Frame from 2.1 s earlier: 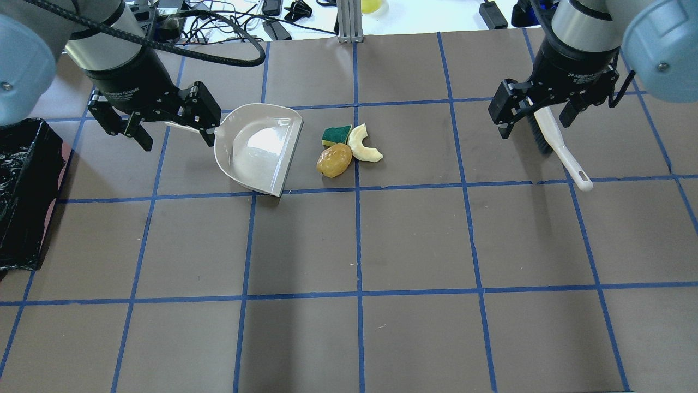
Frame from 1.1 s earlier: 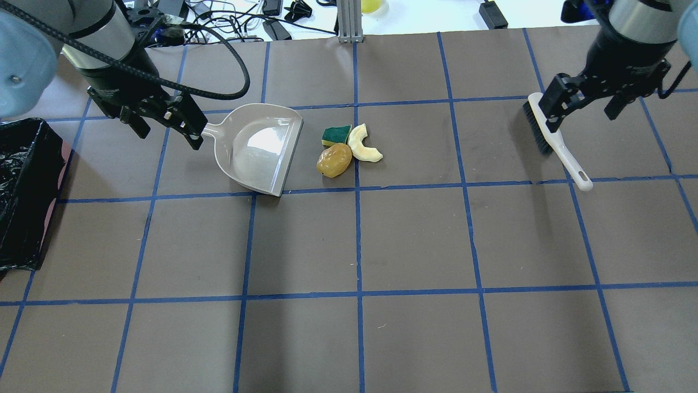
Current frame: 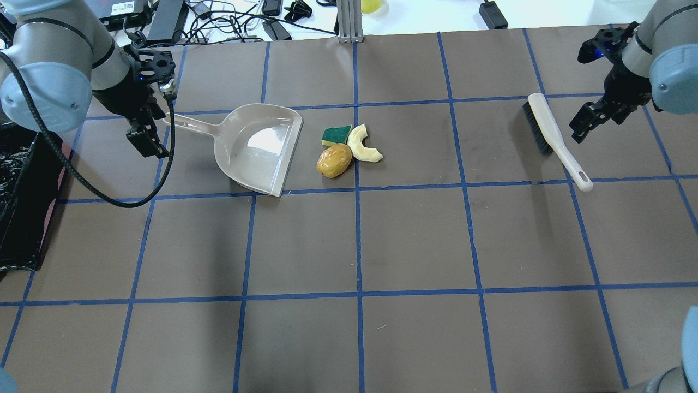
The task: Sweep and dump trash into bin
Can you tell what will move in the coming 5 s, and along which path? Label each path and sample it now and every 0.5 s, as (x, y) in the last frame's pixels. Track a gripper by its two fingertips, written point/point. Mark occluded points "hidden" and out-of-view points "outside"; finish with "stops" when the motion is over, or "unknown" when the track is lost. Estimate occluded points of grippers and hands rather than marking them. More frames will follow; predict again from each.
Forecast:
white hand brush with black bristles: (554, 138) (554, 138) (554, 138) (554, 138) (553, 138) (551, 139) (545, 136) (517, 136) (484, 141) (450, 148) (427, 155)
robot's left gripper: (163, 121)/(167, 156) (179, 114)/(174, 150) (186, 103)/(180, 137) (180, 113)/(172, 145) (184, 119)/(176, 150) (187, 119)/(180, 149) (192, 122)/(184, 152) (191, 123)/(186, 149) (188, 111)/(182, 137) stops
robot's right gripper: (577, 139)/(614, 122) (561, 161)/(597, 149) (556, 171)/(591, 161) (557, 174)/(587, 167) (561, 175)/(582, 170) (565, 175)/(576, 172) (557, 172)/(568, 171) (522, 173)/(533, 172) (485, 176)/(497, 176) (446, 185)/(458, 186) (417, 196)/(429, 197)

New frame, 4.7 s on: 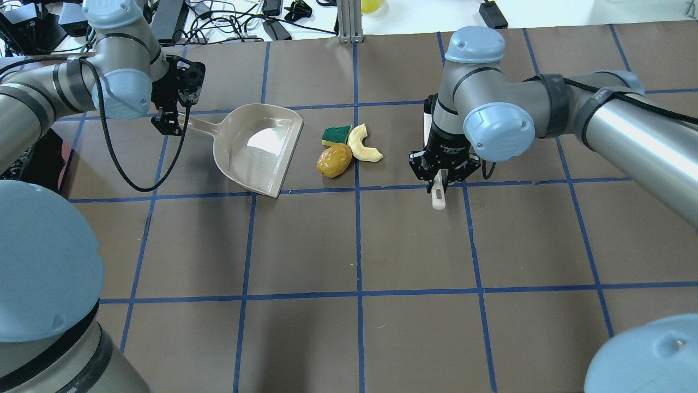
white hand brush with black bristles: (434, 152) (420, 158) (406, 164) (396, 163) (371, 163) (336, 165) (301, 167) (271, 167) (267, 168) (281, 170) (313, 160)
green and yellow sponge: (336, 135) (336, 135) (336, 135) (336, 135) hidden hidden hidden hidden hidden hidden (268, 110)
orange-brown potato-shaped item: (334, 160) (334, 160) (334, 160) (334, 160) (317, 159) (292, 157) (267, 155) (248, 155) hidden (255, 157) (259, 155)
pale yellow curved food piece: (363, 145) (363, 145) (363, 145) (363, 145) hidden hidden hidden hidden hidden hidden (280, 127)
robot's left gripper: (188, 109)/(181, 136) (189, 112)/(183, 138) (192, 121)/(188, 135) (190, 124)/(188, 135) (193, 124)/(190, 136) (194, 124)/(191, 135) (194, 123)/(192, 134) (195, 122)/(192, 134) stops
robot's right gripper: (431, 190)/(442, 191) (409, 201)/(421, 201) (397, 206)/(409, 206) (393, 202)/(405, 201) (374, 201)/(385, 202) (339, 200)/(350, 201) (294, 206)/(305, 208) (260, 206)/(271, 209) (256, 206)/(267, 208) (272, 211)/(283, 214) (308, 203)/(319, 206)

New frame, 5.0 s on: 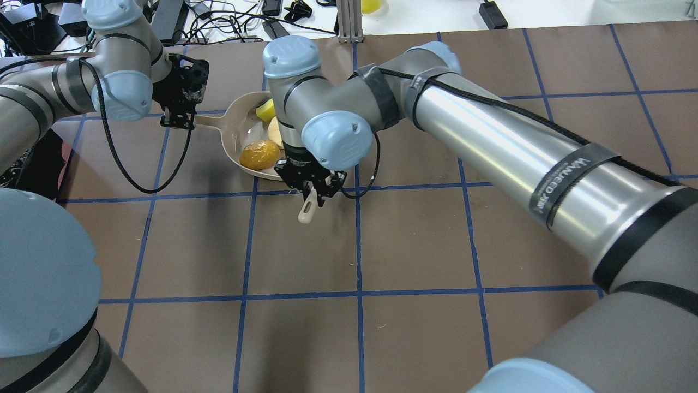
beige dustpan: (253, 133) (213, 125) (173, 118) (97, 126) (17, 135) hidden hidden hidden hidden hidden hidden
white hand brush with black bristles: (314, 159) (402, 142) (490, 124) (544, 116) (551, 120) (553, 125) (555, 128) (554, 132) stops
green and yellow sponge: (268, 110) (226, 102) (183, 95) (109, 103) (17, 110) hidden hidden hidden hidden hidden hidden
orange-brown potato-shaped item: (260, 155) (219, 146) (179, 138) (103, 147) (16, 157) hidden hidden hidden hidden hidden hidden
pale yellow curved food piece: (280, 127) (240, 117) (200, 107) (126, 114) (32, 121) hidden hidden hidden (1, 207) stops
robot's left gripper: (194, 117)/(192, 129) (180, 110)/(178, 121) (122, 109)/(121, 120) (13, 136)/(11, 149) outside outside outside outside outside outside outside
robot's right gripper: (311, 202)/(323, 204) (403, 177)/(416, 179) (501, 157)/(514, 158) (546, 155)/(559, 155) (556, 158)/(568, 158) (556, 163)/(567, 162) (560, 166)/(572, 165) (559, 169)/(571, 169) (552, 166)/(582, 165) (567, 139)/(613, 135) (578, 133)/(627, 129)

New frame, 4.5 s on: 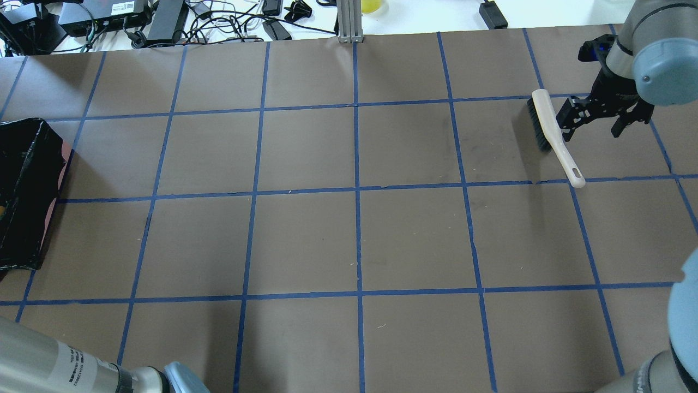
robot's right gripper: (566, 140)/(610, 137) (578, 133)/(627, 129) (579, 129)/(630, 126) (551, 117)/(606, 113) (506, 118)/(560, 117) (494, 125)/(549, 120) (475, 132)/(530, 124) stops

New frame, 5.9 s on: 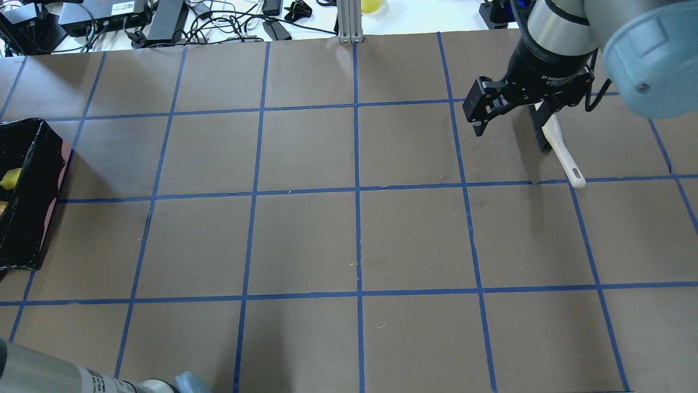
beige dustpan: hidden (4, 115) (30, 104) (100, 90) (193, 85) (247, 114) (245, 131) (248, 136) (250, 137) stops
robot's left gripper: outside outside outside outside (111, 68)/(110, 82) (175, 93)/(171, 106) (176, 102)/(171, 114) (184, 107)/(179, 118) (190, 113)/(186, 124) (188, 112)/(184, 126) (182, 99)/(179, 120)

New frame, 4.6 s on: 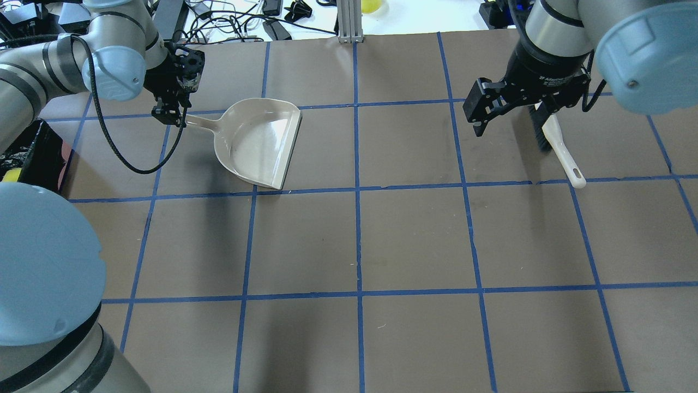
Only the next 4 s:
robot's left gripper: (188, 110)/(183, 127) (180, 97)/(179, 118) (166, 98)/(177, 117) (153, 108)/(179, 123) (170, 112)/(207, 122) (156, 107)/(204, 112) (147, 105)/(199, 109) (138, 101)/(194, 106) (133, 99)/(192, 103)

